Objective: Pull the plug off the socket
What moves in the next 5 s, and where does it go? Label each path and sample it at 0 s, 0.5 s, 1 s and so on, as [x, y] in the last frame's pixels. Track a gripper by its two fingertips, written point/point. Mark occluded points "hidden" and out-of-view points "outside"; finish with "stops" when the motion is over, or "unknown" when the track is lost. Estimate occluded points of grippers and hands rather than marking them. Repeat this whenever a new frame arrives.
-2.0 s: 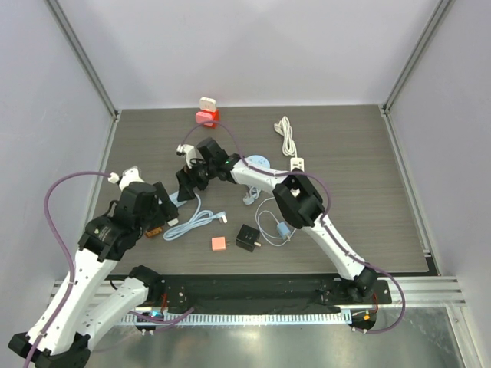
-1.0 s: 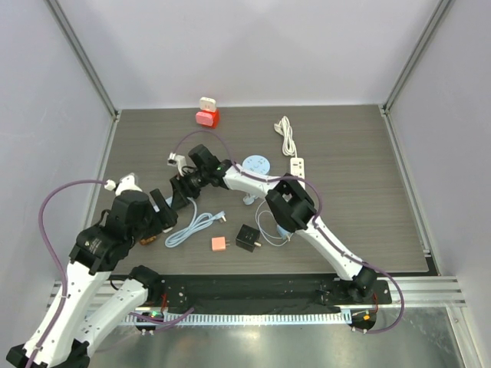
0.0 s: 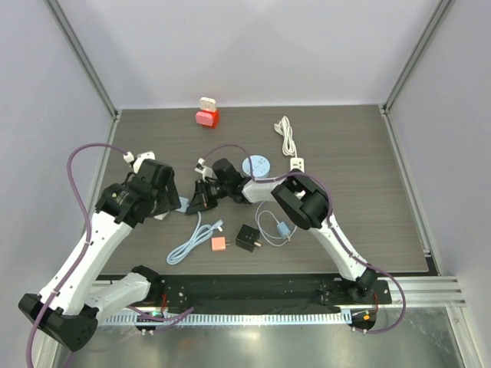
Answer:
bundled light blue power cord: [193, 241] [193, 244] [193, 244] [195, 240] [196, 236] [199, 230] [199, 230] [199, 233] [199, 241] stops
white square charger: [162, 212] [164, 209] [165, 207] [167, 209] [168, 211] [172, 212] [173, 212] [167, 215] [171, 209] [172, 206] [173, 205]
dark red cube adapter: hidden hidden [149, 200] [149, 203] [149, 206] [152, 209] [153, 211] [147, 213] [153, 204] hidden [156, 199]
robot's left gripper: [151, 209]/[174, 202] [154, 207]/[179, 206] [155, 202]/[175, 200] [162, 202]/[176, 200] [164, 205]/[175, 204] [169, 207]/[177, 206] [168, 208]/[181, 206] [166, 204]/[181, 201] [162, 203]/[177, 200] [166, 208]/[179, 205] [169, 207]/[178, 205]
robot's right gripper: [187, 214]/[189, 214] [190, 216]/[191, 217] [191, 215]/[192, 216] [191, 216]/[192, 217] [192, 217]/[193, 218] [187, 203]/[199, 200] [190, 205]/[199, 198] [187, 208]/[190, 205] [193, 213]/[197, 213] [192, 213]/[196, 214] [189, 209]/[196, 213]

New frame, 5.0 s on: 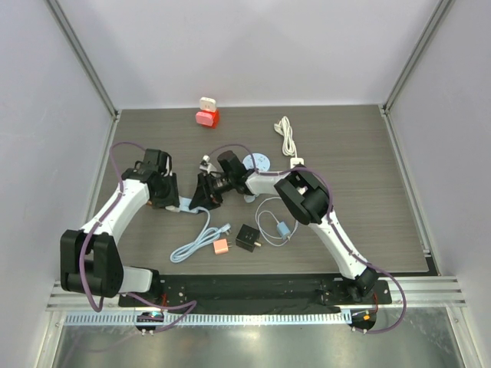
light blue power strip: [175, 204] [171, 205] [168, 212] [167, 212] [166, 213] [166, 213] [166, 213] [166, 213] [166, 213] [166, 213] hidden
white square charger: [173, 205] [170, 207] [165, 210] [163, 212] [162, 211] [162, 211] [162, 211] [163, 210] [164, 208] [179, 210] [212, 228]
dark red cube adapter: [156, 199] [150, 205] [146, 215] [145, 215] [145, 214] stops
robot's left gripper: [169, 207]/[178, 205] [168, 209]/[176, 207] [163, 210]/[171, 208] [158, 206]/[166, 203] [157, 201]/[170, 197] [157, 203]/[177, 198] [158, 207]/[175, 203] [162, 209]/[170, 206] [157, 205]/[165, 202] [177, 203]/[184, 200] [208, 226]/[214, 224]
robot's right gripper: [189, 209]/[196, 213] [186, 207]/[190, 209] [183, 212]/[188, 214] stops

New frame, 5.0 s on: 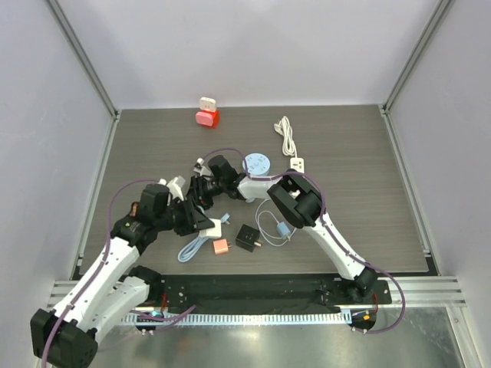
light blue power strip: hidden hidden hidden hidden [166, 213] [171, 211] [173, 210] [175, 209] [171, 199] [175, 196] [184, 200]
bundled light blue power cord: [201, 238] [201, 238] [201, 238] [201, 238] [201, 238] [204, 235] [205, 234] [206, 233] [207, 223] [209, 217] [213, 220]
white square charger: [211, 228] [221, 227] [230, 234] stops
dark red cube adapter: [142, 212] [142, 212] [142, 212] [142, 212] [143, 213] [149, 213] [151, 213] [154, 213] [152, 209] [156, 209] [163, 209]
small peach charger: [221, 246] [221, 246] [221, 246] [210, 251] stops
robot's left gripper: [207, 226]/[213, 224] [218, 223]/[224, 221] [228, 233]/[234, 230] [207, 219]/[226, 214] [146, 210]/[169, 199] [137, 213]/[160, 202] [138, 214]/[159, 206] [146, 214]/[162, 208] [147, 211]/[162, 205] [149, 212]/[164, 206] [159, 213]/[174, 207]
robot's right gripper: [181, 211]/[185, 214] [181, 211]/[186, 214] [181, 212]/[186, 214] [181, 212]/[186, 214] [181, 212]/[186, 214] [189, 208]/[193, 210] [190, 208]/[194, 210] [192, 208]/[195, 210] [184, 199]/[192, 201] [183, 197]/[191, 196] [173, 200]/[178, 196]

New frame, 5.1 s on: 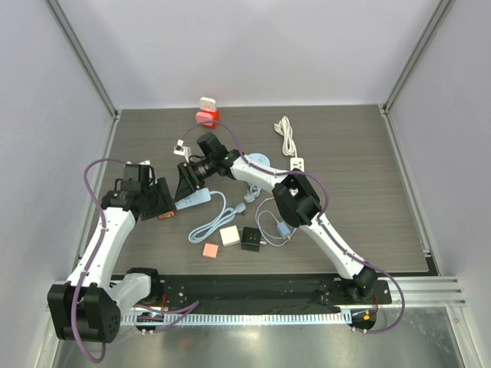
light blue power strip: [186, 201] [186, 203] [180, 205] [173, 201] [180, 203] [196, 203] [196, 204] [195, 202] [187, 207] [186, 208] [179, 199]
bundled light blue power cord: [214, 221] [216, 226] [212, 230] [206, 234] [206, 236] [210, 236] [210, 236] [213, 234] [213, 236] [212, 236] [208, 235]
dark red cube adapter: [165, 209] [164, 210] [157, 209] [152, 203] [160, 202] [176, 199] [175, 199] [175, 199] [167, 204] [175, 193] [182, 191]
robot's left gripper: [160, 213]/[174, 207] [159, 213]/[174, 208] [152, 215]/[167, 209] [166, 189]/[166, 189] [151, 199]/[173, 190] [159, 205]/[181, 199] [168, 207]/[189, 202] [169, 204]/[185, 201] [158, 211]/[174, 205] [165, 201]/[181, 198] [170, 194]/[186, 191]
robot's right gripper: [175, 202]/[179, 199] [178, 205]/[180, 204] [171, 207]/[173, 205] [166, 200]/[171, 198] [179, 201]/[183, 201] [191, 202]/[194, 203] [190, 203]/[193, 205] [190, 202]/[193, 204] [181, 205]/[183, 207] [182, 209]/[185, 211] [171, 195]/[174, 197]

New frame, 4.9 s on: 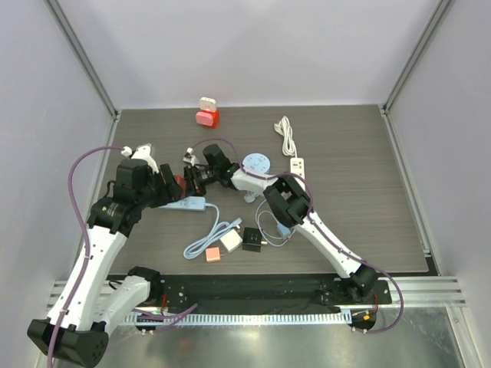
light blue power strip: [181, 203] [175, 191] [173, 189] [174, 190] [174, 190] [174, 190] [174, 190] [175, 190] [172, 187] [166, 182] [165, 182]
bundled light blue power cord: [211, 236] [201, 234] [201, 234] [201, 234] [201, 234] [201, 234] [201, 233] [196, 228] [184, 218] [167, 209] [164, 207]
dark red cube adapter: [176, 186] [200, 203] [223, 212] [237, 211] [242, 214] stops
robot's left gripper: [166, 193]/[182, 190] [189, 209]/[202, 205] [214, 218]/[226, 214] [230, 215]/[241, 211] [233, 220]/[246, 214] [221, 215]/[235, 209] [204, 231]/[215, 225] [203, 240]/[215, 233] [184, 228]/[195, 216] [158, 223]/[168, 208] [151, 201]/[163, 184]
robot's right gripper: [176, 202]/[179, 204] [167, 184]/[174, 189] [185, 156]/[197, 162] [246, 142]/[261, 146] [257, 179]/[274, 182] [262, 179]/[279, 182] [250, 192]/[268, 194] [247, 191]/[267, 193] [245, 191]/[264, 192] [243, 200]/[262, 201] [246, 198]/[266, 197]

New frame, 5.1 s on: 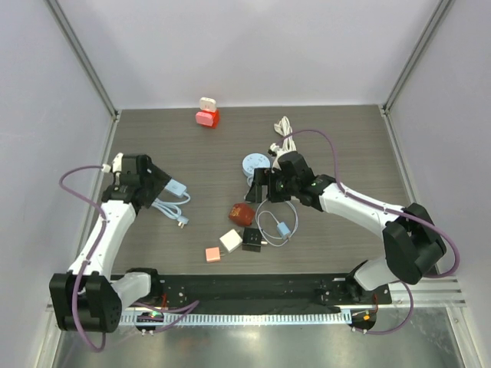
red cube socket with pink and white plugs: [207, 113] [207, 113] [207, 113] [207, 113] [209, 113] [212, 116] [209, 133] [211, 151] [213, 155] stops
robot's left gripper: [156, 195]/[168, 179] [194, 146]/[203, 130] [203, 136]/[209, 121] [204, 125]/[210, 110] [206, 123]/[209, 115] [206, 127]/[207, 124] [201, 140]/[203, 138] [200, 159]/[202, 156] [202, 163]/[204, 161] [204, 164]/[205, 161] [208, 165]/[210, 162]
robot's right gripper: [248, 197]/[268, 196] [257, 149]/[277, 153] [252, 141]/[273, 141] [252, 143]/[272, 141] [250, 145]/[270, 142] [247, 147]/[266, 144] [235, 146]/[254, 143] [227, 158]/[242, 158] [220, 162]/[231, 165] [218, 161]/[228, 165] [215, 161]/[224, 164]

